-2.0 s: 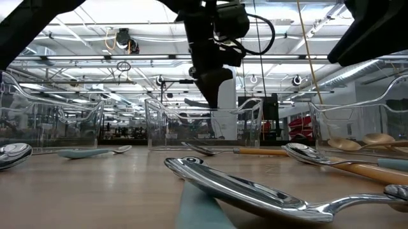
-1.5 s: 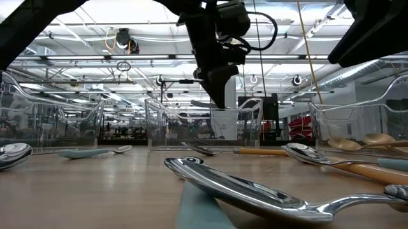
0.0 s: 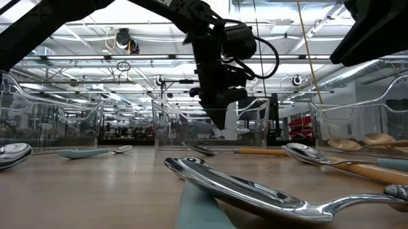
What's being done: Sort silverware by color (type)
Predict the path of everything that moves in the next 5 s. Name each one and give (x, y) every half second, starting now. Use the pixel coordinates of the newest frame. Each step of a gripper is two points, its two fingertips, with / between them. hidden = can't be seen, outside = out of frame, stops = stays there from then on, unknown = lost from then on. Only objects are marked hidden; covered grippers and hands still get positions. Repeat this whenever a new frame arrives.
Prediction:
blue-handled spoon: (219, 129) (217, 136) (215, 143) (217, 146) (220, 147) (221, 147) (220, 147) (217, 147) stops
robot's left gripper: (220, 128)/(221, 128) (220, 128)/(224, 129) (217, 115)/(220, 118) (195, 96)/(198, 100) (195, 82)/(197, 86) (193, 52)/(195, 56) (167, 80)/(169, 85) (163, 69)/(165, 73) (172, 43)/(174, 45) (159, 59)/(162, 61) (133, 101)/(140, 103)
robot's right gripper: (341, 60)/(332, 59) (345, 62)/(335, 61) (345, 63)/(335, 61) (339, 63)/(329, 61) (313, 53)/(306, 51) (258, 77)/(255, 76) (248, 113)/(248, 112) (247, 115)/(248, 114) (258, 95)/(258, 95) (261, 101)/(261, 100) (266, 84)/(266, 83)

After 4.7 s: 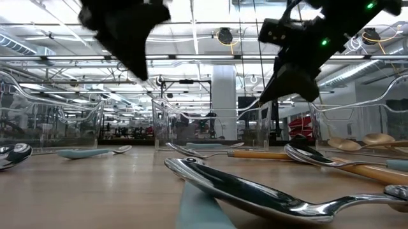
robot's left gripper: (141, 81)/(145, 84) (131, 108)/(138, 110) (130, 126)/(136, 129) (127, 129)/(133, 133) (124, 131)/(135, 137) (108, 126)/(119, 134) (106, 136)/(116, 144) (101, 142)/(111, 151) (104, 155)/(111, 161) (108, 156)/(108, 157) (136, 128)/(136, 128)
robot's right gripper: (262, 97)/(262, 97) (267, 83)/(267, 82) (267, 83)/(267, 82) (268, 84)/(268, 84) (271, 83)/(271, 82) stops

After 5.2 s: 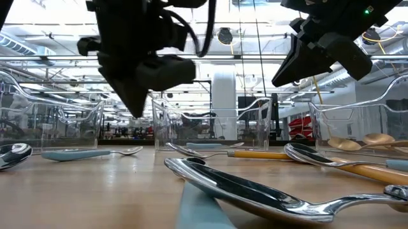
blue-handled spoon: (91, 154) (91, 154) (91, 154) (91, 154) (91, 154) (91, 154) (91, 154) (94, 155) (101, 157) stops
robot's left gripper: (135, 115)/(135, 115) (118, 117)/(122, 121) (115, 137)/(124, 151) (111, 139)/(117, 152) (121, 152)/(126, 159) (123, 139)/(126, 145) (106, 125)/(109, 131) (110, 152)/(113, 158) (129, 130)/(135, 135) (128, 130)/(133, 143) (131, 135)/(141, 147)
robot's right gripper: (273, 82)/(273, 81) (275, 81)/(275, 80) (278, 84)/(277, 83) (278, 84)/(278, 84) (283, 88)/(283, 87) (286, 88)/(285, 87) (287, 88)/(286, 87) (287, 88)/(286, 87) (286, 88)/(286, 87) (288, 90)/(288, 90) (290, 92)/(289, 91)

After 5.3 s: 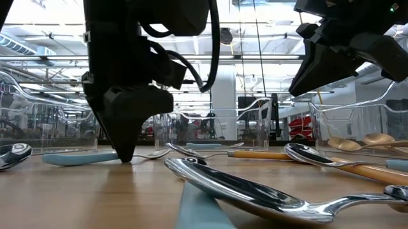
blue-handled spoon: (105, 157) (109, 157) (116, 134) (150, 99) (191, 63) (219, 65) (221, 96) (219, 123) (217, 131) (215, 133) (213, 136)
robot's left gripper: (116, 154)/(124, 169) (127, 171)/(127, 172) (131, 139)/(131, 140) (150, 76)/(150, 76) (196, 53)/(197, 53) (225, 61)/(225, 61) (223, 108)/(224, 108) (225, 122)/(225, 122) (223, 129)/(224, 130) (220, 130)/(221, 131) (215, 132)/(217, 133)
robot's right gripper: (291, 92)/(291, 91) (290, 91)/(290, 91) (290, 91)/(290, 90) (297, 92)/(296, 92) (302, 82)/(301, 81) (324, 69)/(323, 69) (321, 54)/(320, 53) stops

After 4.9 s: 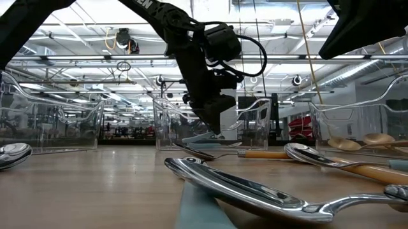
blue-handled spoon: (214, 134) (210, 142) stops
blue-handled spoon: (366, 163) (366, 163) (366, 163) (366, 163) (366, 163) (366, 163) (366, 163) (366, 163) (367, 163) (369, 164) (365, 152)
robot's left gripper: (216, 132)/(218, 133) (214, 132)/(218, 135) (222, 87)/(228, 90) (249, 40)/(258, 43) (256, 35)/(274, 28) (310, 9)/outside outside outside (306, 8)/outside (304, 10)/outside (307, 11)/outside
robot's right gripper: (321, 54)/(320, 53) (322, 54)/(321, 54) (323, 54)/(321, 54) (327, 44)/(326, 45) outside/(402, 76) outside outside outside outside outside (403, 137)/(394, 136)

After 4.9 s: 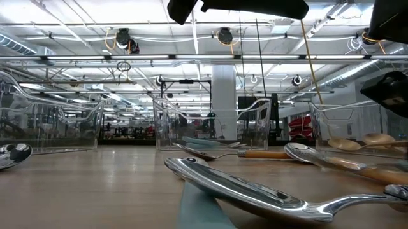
blue-handled spoon: (371, 165) (341, 101) (312, 38) (285, 31) (261, 63) (237, 95) (226, 116) (225, 131) (223, 142) stops
robot's left gripper: (307, 10)/outside outside outside (223, 52)/(238, 58) (178, 25)/(187, 27) (253, 50)/(254, 50) (254, 56)/(255, 56) (253, 66)/(254, 66) (251, 68)/(252, 68) (250, 73)/(251, 73) (250, 85)/(252, 85)
robot's right gripper: outside (360, 23)/(354, 28) outside (261, 28)/(260, 29) (221, 45)/(221, 45) (214, 88)/(214, 88) (215, 114)/(215, 113) (216, 125)/(216, 124) (219, 106)/(219, 105) (275, 55)/(269, 62) (328, 42)/(313, 52)

